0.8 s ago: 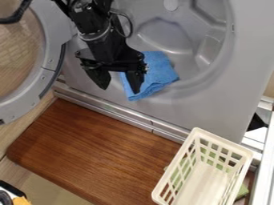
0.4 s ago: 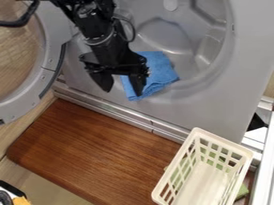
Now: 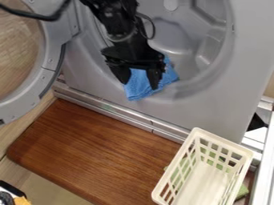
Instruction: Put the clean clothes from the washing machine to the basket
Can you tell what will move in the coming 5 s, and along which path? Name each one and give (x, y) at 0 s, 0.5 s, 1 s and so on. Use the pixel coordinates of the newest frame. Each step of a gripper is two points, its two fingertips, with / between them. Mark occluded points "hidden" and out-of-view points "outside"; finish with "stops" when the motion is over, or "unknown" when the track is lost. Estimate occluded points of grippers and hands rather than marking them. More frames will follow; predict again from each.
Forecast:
blue cloth: (145, 73) (145, 74) (145, 75) (145, 76) (157, 76) (183, 100) (206, 140) (214, 168) (212, 181) (210, 184) (208, 186)
black robot gripper: (125, 84)/(155, 89) (137, 81)/(162, 87) (143, 82)/(157, 85) (146, 82)/(155, 84) (154, 72)/(162, 74) (178, 97)/(189, 101) (201, 137)/(211, 143) (208, 168)/(219, 175) (205, 184)/(215, 191) (203, 184)/(217, 194) (193, 175)/(225, 196)

